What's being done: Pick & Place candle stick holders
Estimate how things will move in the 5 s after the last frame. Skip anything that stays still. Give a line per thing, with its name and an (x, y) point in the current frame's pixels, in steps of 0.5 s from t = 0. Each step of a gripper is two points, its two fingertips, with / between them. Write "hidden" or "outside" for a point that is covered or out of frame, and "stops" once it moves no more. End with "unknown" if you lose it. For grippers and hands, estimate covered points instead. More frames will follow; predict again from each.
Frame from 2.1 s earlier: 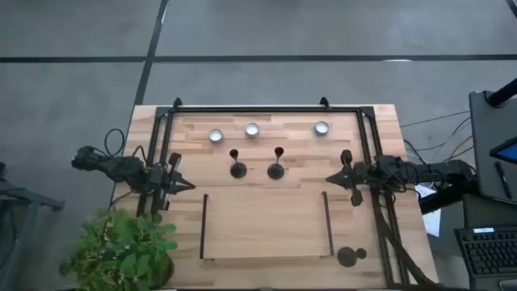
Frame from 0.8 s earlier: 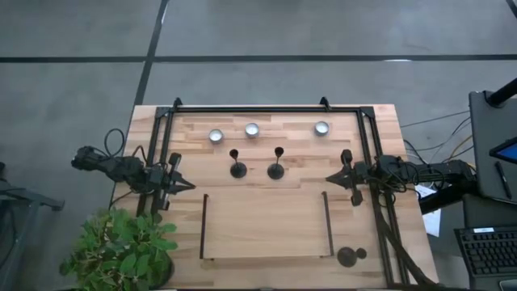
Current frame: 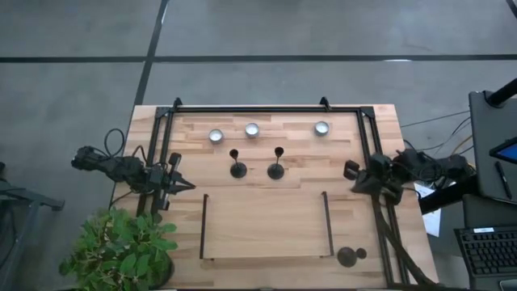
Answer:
black candlestick holder: (351, 256) (351, 256) (351, 256) (351, 256) (351, 256) (351, 256) (351, 256) (351, 256) (352, 249) (352, 238) (352, 227)
robot's right gripper: (352, 191)/(352, 191) (340, 213)/(340, 213) (344, 254)/(344, 253) (356, 263)/(358, 255) (362, 264)/(368, 247) (358, 262)/(365, 245) (358, 265)/(363, 250) (357, 261)/(360, 250) (358, 260)/(361, 251) (367, 243)/(370, 235) (368, 225)/(370, 219)

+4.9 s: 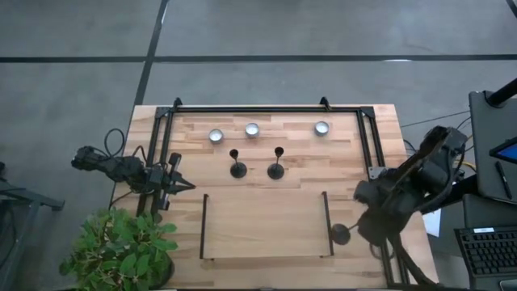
black candlestick holder: (351, 230) (355, 221) (325, 211) (311, 207) (306, 205) (307, 205) (307, 204) (307, 198) (301, 200) stops
robot's right gripper: (362, 226)/(365, 219) (369, 212)/(372, 207) (340, 208)/(341, 200) (317, 203)/(317, 195) (319, 207)/(319, 198) (318, 204)/(317, 195) (318, 201)/(317, 192) (321, 197)/(320, 189) (321, 199)/(320, 189) (323, 201)/(322, 192) (329, 213)/(329, 211)

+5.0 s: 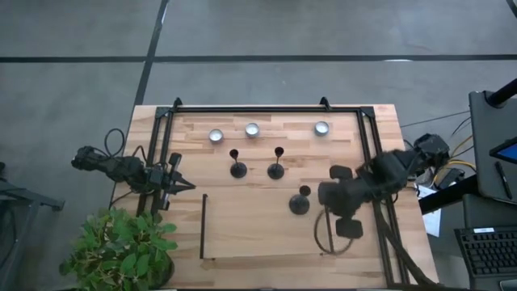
robot's right gripper: (329, 213)/(329, 211) (320, 211)/(321, 203) (313, 209)/(315, 194) (306, 200)/(308, 186) (302, 199)/(303, 187) (301, 196)/(302, 190) (302, 194)/(302, 194) (303, 194)/(303, 194) (312, 197)/(312, 197) (314, 199)/(314, 199) (324, 203)/(324, 203)

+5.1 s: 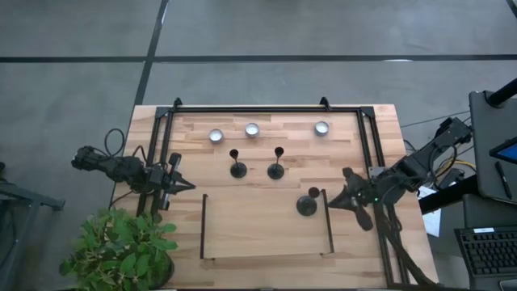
robot's left gripper: (196, 188)/(196, 189) (196, 188)/(196, 189) (196, 188)/(196, 189) (197, 180)/(197, 181) (183, 160)/(183, 160) (202, 154)/(202, 155) (228, 144)/(231, 150) (247, 141)/(250, 148) (260, 143)/(263, 150) (270, 148)/(273, 156) (271, 148)/(273, 155)
robot's right gripper: (328, 207)/(328, 206) (355, 225)/(355, 225) (362, 209)/(362, 209) (352, 191)/(352, 191) (348, 166)/(348, 166) (348, 152)/(348, 152) (345, 161)/(345, 161) (334, 175)/(334, 175) (338, 185)/(338, 185) (337, 192)/(337, 192) (331, 189)/(331, 189)

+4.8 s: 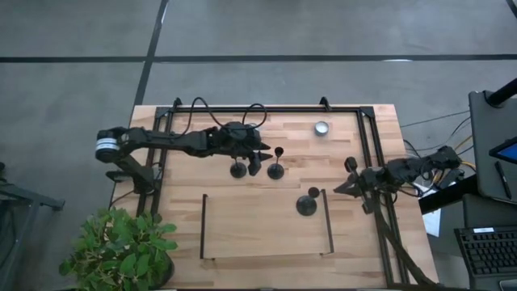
black candlestick holder: (277, 164) (277, 164) (277, 164) (277, 164) (277, 164) (277, 164) (278, 163) (278, 163) (279, 163) (278, 157) (272, 152)
robot's left gripper: (271, 148)/(273, 155) (270, 149)/(272, 157) (271, 155)/(272, 163) (276, 149)/(278, 157) (275, 161)/(277, 169) (278, 160)/(280, 168) (276, 161)/(278, 168) (277, 150)/(280, 157) (282, 151)/(285, 158) (284, 153)/(284, 153) (275, 140)/(275, 140)
robot's right gripper: (333, 192)/(333, 192) (328, 180)/(328, 180) stops

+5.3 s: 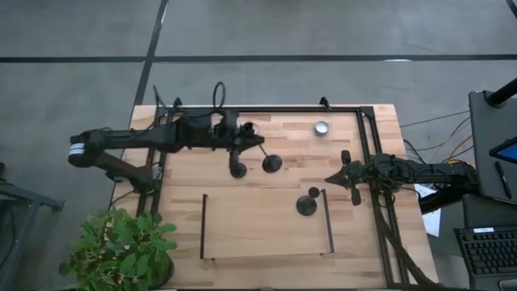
black candlestick holder: (263, 150) (267, 203) (275, 209) (284, 215) (292, 221) stops
robot's left gripper: (263, 141)/(263, 141) (268, 198)/(268, 198) (292, 228)/(292, 228) (298, 222)/(298, 222) (298, 216)/(297, 221) (280, 209)/(280, 218) (271, 204)/(271, 212) (260, 200)/(260, 208) stops
robot's right gripper: (325, 181)/(325, 181) (325, 181)/(325, 181) (325, 181)/(325, 181) (325, 181)/(325, 181) (325, 181)/(325, 181) (325, 181)/(325, 181) (324, 178)/(324, 178) (326, 172)/(326, 172) (345, 196)/(344, 196) (328, 216)/(328, 215) (312, 230)/(312, 230)

